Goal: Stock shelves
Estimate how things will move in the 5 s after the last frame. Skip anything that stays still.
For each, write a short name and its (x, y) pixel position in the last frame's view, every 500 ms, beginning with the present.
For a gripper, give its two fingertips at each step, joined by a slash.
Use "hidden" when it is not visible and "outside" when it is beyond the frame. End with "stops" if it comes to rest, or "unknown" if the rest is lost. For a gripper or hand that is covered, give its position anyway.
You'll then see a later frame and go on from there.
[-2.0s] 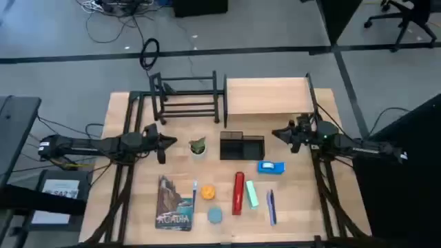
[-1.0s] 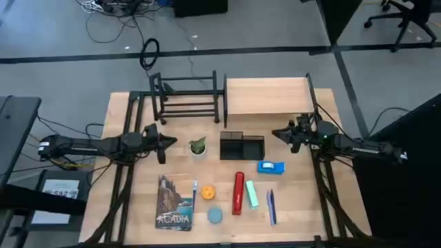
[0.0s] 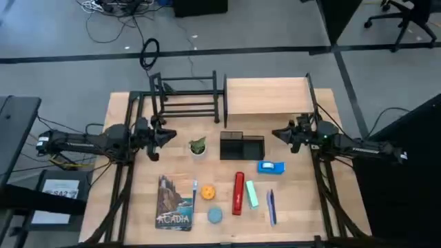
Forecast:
small potted succulent: (198, 147) (198, 147) (198, 147) (198, 147) (198, 147) (201, 146) (205, 144) (216, 144) (224, 146) (226, 147) (229, 148)
black mesh desk organizer: (242, 147) (242, 147) (242, 147) (242, 147) (242, 147) (242, 147) (243, 147) (247, 147) (253, 147) (255, 147) (258, 148)
Acadia book: (175, 203) (175, 202) (175, 200) (174, 200) (176, 197) (177, 190) (183, 194) (185, 187) stops
left gripper: (176, 132)/(176, 134) (182, 145)/(182, 154) (185, 149)/(190, 165) (181, 146)/(186, 160) (183, 144)/(189, 158) (189, 142)/(197, 155) (197, 141)/(205, 155) (207, 141)/(215, 155) (216, 142)/(223, 156) (219, 142)/(225, 157) (224, 143)/(230, 158)

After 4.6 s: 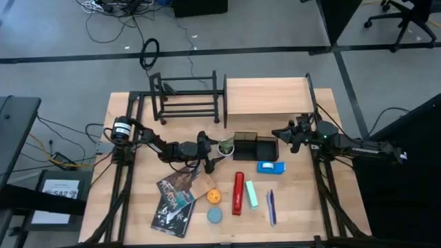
small potted succulent: (226, 147) (230, 148) (234, 149) (234, 148) (235, 137) (261, 97) (267, 87) stops
left gripper: (219, 143)/(225, 157) (226, 143)/(232, 158) (232, 143)/(238, 160) (235, 142)/(239, 157) (238, 132)/(242, 145) (264, 93)/(269, 106) (270, 83)/(276, 96) (270, 83)/(277, 95) (270, 79)/(278, 92) (270, 75)/(280, 89) (267, 90)/(274, 106)

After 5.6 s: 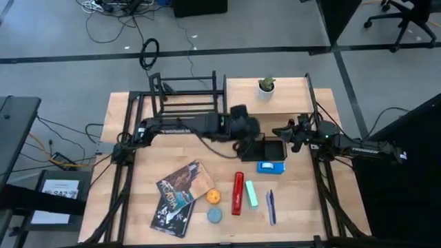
left gripper: (257, 130)/(259, 143) (241, 141)/(241, 156) (228, 137)/(233, 151) (243, 138)/(244, 154) (250, 131)/(250, 148) (249, 102)/(253, 115) (250, 85)/(256, 98) (252, 87)/(259, 102) (243, 112)/(247, 127) (224, 129)/(228, 144) (201, 131)/(211, 145)
right gripper: (272, 130)/(272, 131) (272, 130)/(272, 131) (272, 130)/(272, 131) (272, 130)/(272, 131) (272, 130)/(272, 131) (272, 129)/(272, 130) (272, 129)/(272, 130) (273, 129)/(273, 130) (277, 121)/(277, 123) (275, 109)/(273, 113) (267, 97)/(263, 104)

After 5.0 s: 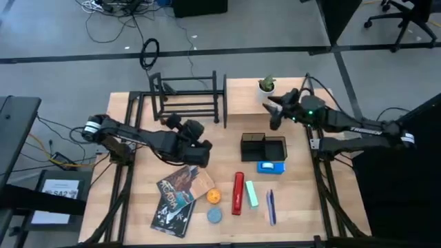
small potted succulent: (266, 89) (265, 88) (265, 88) (265, 87) (265, 87) (266, 85) (278, 86) (290, 86) (299, 86) stops
left gripper: (201, 131)/(211, 145) (200, 131)/(209, 146) (201, 131)/(211, 146) (202, 132)/(212, 147) (203, 131)/(213, 147) (204, 129)/(214, 147) (205, 128)/(215, 147) (206, 126)/(216, 147) (207, 126)/(217, 147) (209, 127)/(218, 149) (234, 134)/(236, 151)
right gripper: (267, 97)/(263, 104) (270, 95)/(259, 104) (272, 91)/(258, 101) (273, 87)/(259, 96) (272, 85)/(256, 93) (273, 84)/(258, 92) (284, 84)/(269, 91) (295, 84)/(280, 91) (304, 83)/(289, 90) (305, 81)/(289, 87) (289, 86)/(277, 97)

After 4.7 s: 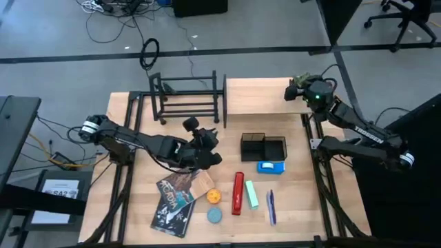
black mesh desk organizer: (263, 148) (263, 148) (263, 148) (263, 148) (263, 148) (263, 148) (262, 147) (258, 143) stops
left gripper: (217, 130)/(221, 149) (246, 136)/(245, 152) (252, 137)/(250, 150) (253, 138)/(251, 146) (252, 139)/(252, 143) (252, 139)/(251, 142) (251, 138)/(251, 141) (249, 134)/(249, 138) stops
right gripper: (303, 77)/(288, 85) (279, 92)/(270, 105) (276, 105)/(269, 122) (272, 110)/(267, 126) (271, 114)/(266, 131) (271, 116)/(267, 133) (271, 116)/(267, 134) (271, 118)/(269, 135) (273, 122)/(273, 140) stops

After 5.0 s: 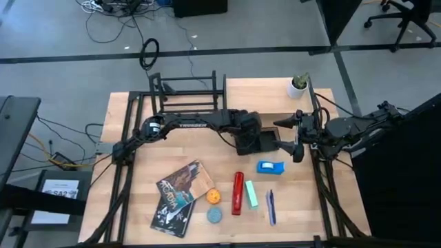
left gripper: (248, 132)/(248, 136) (247, 130)/(247, 134) (247, 127)/(247, 130) (247, 125)/(247, 133) (247, 123)/(247, 136) (246, 124)/(246, 137) (246, 125)/(246, 138) (247, 123)/(247, 136) (248, 120)/(248, 135) (254, 124)/(254, 138) (250, 130)/(250, 144)

